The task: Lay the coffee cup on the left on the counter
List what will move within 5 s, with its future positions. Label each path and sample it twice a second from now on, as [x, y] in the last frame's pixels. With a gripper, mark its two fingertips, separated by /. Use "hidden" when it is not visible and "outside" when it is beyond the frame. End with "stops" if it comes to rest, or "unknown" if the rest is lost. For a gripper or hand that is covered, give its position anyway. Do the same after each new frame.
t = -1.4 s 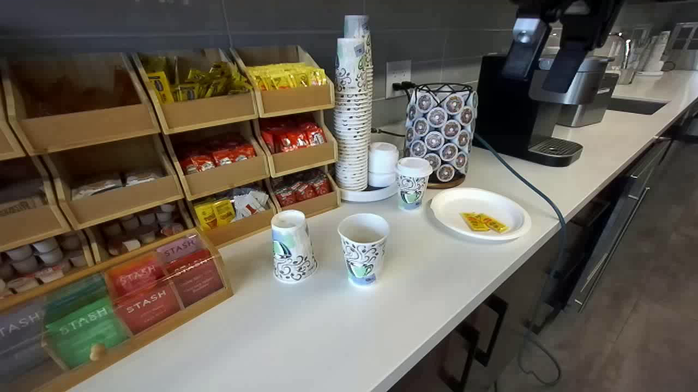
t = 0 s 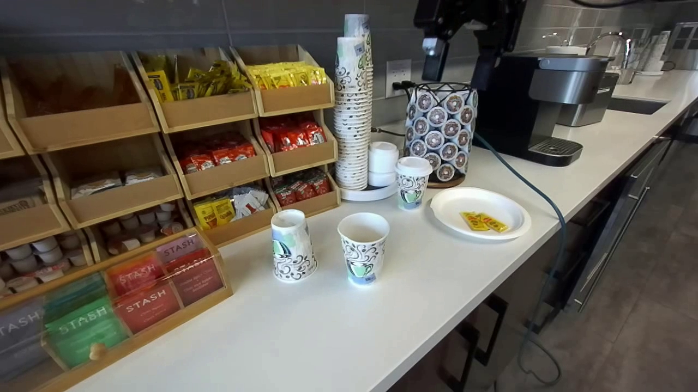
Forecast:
patterned paper coffee cup: [292, 247] [292, 247] [292, 247] [292, 247] [292, 247] [292, 247] [292, 247] [291, 249] [286, 255] [271, 255] [251, 248]
gripper: [476, 90]/[432, 84] [407, 105]/[363, 111] [404, 104]/[362, 114] [359, 140]/[325, 160] [320, 166]/[287, 188] [296, 197]/[261, 220] [296, 203]/[261, 226] [292, 221]/[263, 245] [274, 236]/[263, 245] [262, 240]/[261, 240] [233, 227]/[232, 228]

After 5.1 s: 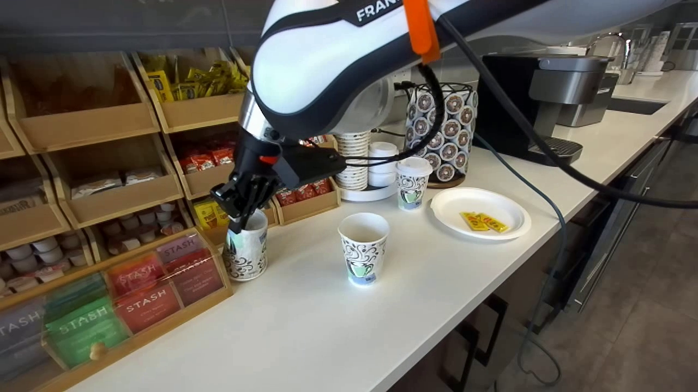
patterned paper coffee cup: [245, 246] [257, 266] [268, 286] [278, 304] [277, 291] [277, 278] [278, 266] [293, 263] [308, 260] [323, 261] [324, 262]
gripper: [238, 229]/[236, 229] [254, 240]/[253, 241] [271, 269]/[269, 269] [282, 287]/[281, 287] [298, 294]/[297, 295] [294, 279]/[293, 280] [290, 270]/[288, 271] [303, 279]/[301, 279] [316, 278]/[294, 293] [330, 284]/[287, 313] [349, 310]/[301, 338]

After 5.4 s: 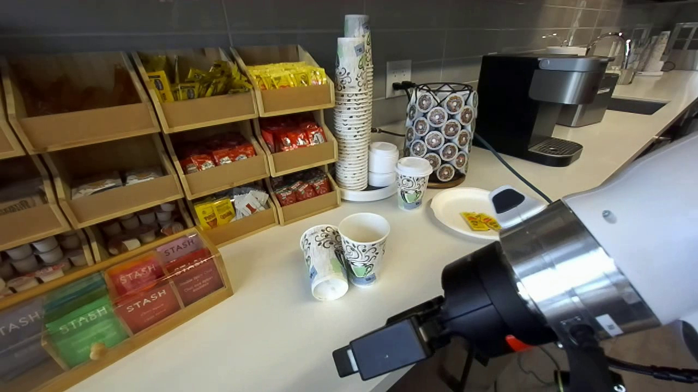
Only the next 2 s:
gripper: [385, 337]/[337, 365] [460, 346]/[408, 370] [555, 307]/[502, 335] [600, 163]/[551, 202] [585, 95]/[545, 129]

